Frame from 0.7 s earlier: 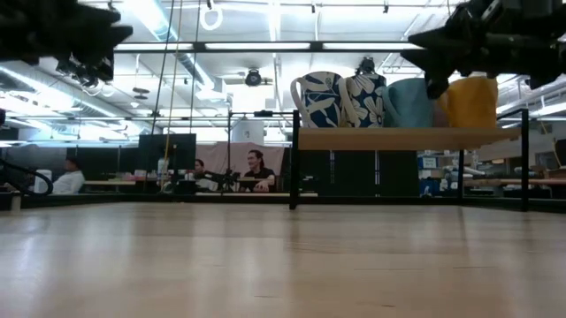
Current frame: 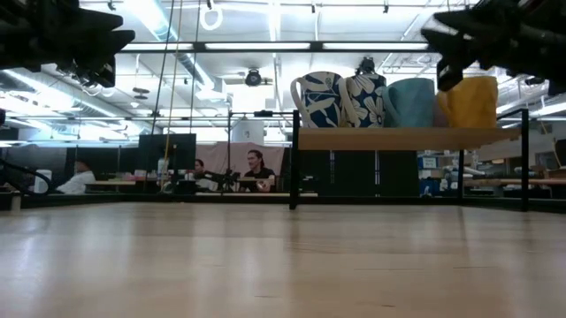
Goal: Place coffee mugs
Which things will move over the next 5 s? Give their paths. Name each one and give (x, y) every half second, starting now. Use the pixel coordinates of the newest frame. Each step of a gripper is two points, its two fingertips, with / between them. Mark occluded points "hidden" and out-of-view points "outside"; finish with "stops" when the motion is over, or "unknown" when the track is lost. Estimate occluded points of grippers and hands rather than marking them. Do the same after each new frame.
robot's left gripper: (136, 31)/(126, 19) (136, 31)/(126, 19) (136, 31)/(126, 19) (136, 28)/(126, 16) (136, 28)/(126, 16) (136, 29)/(126, 17) (136, 33)/(126, 22) (137, 30)/(127, 20) (138, 38)/(129, 29) (141, 64)/(132, 58) (140, 66)/(132, 59)
robot's right gripper: (428, 22)/(417, 37) (451, 9)/(437, 24) (459, 18)/(447, 32) (449, 39)/(439, 52) (438, 84)/(433, 93) stops

